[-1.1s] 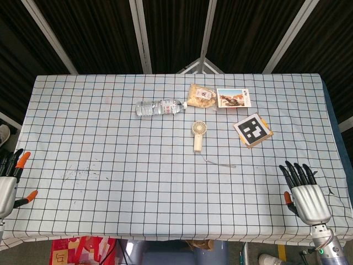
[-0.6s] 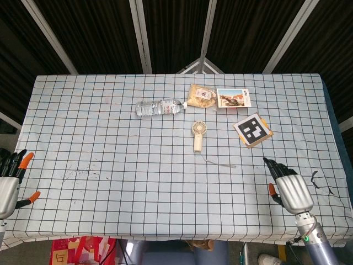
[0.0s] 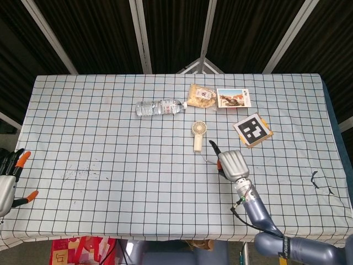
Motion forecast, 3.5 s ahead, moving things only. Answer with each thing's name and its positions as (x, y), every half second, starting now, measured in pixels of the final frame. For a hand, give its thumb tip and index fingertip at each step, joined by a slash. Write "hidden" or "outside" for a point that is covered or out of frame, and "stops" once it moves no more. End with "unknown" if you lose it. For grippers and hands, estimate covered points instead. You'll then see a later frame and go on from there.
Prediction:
right robot hand: (219, 160)/(210, 141) (210, 157)/(202, 138) (207, 154)/(200, 137) (208, 153)/(202, 135) (207, 155)/(200, 136) (208, 156)/(201, 137) (212, 151)/(205, 131) (218, 143)/(210, 121)

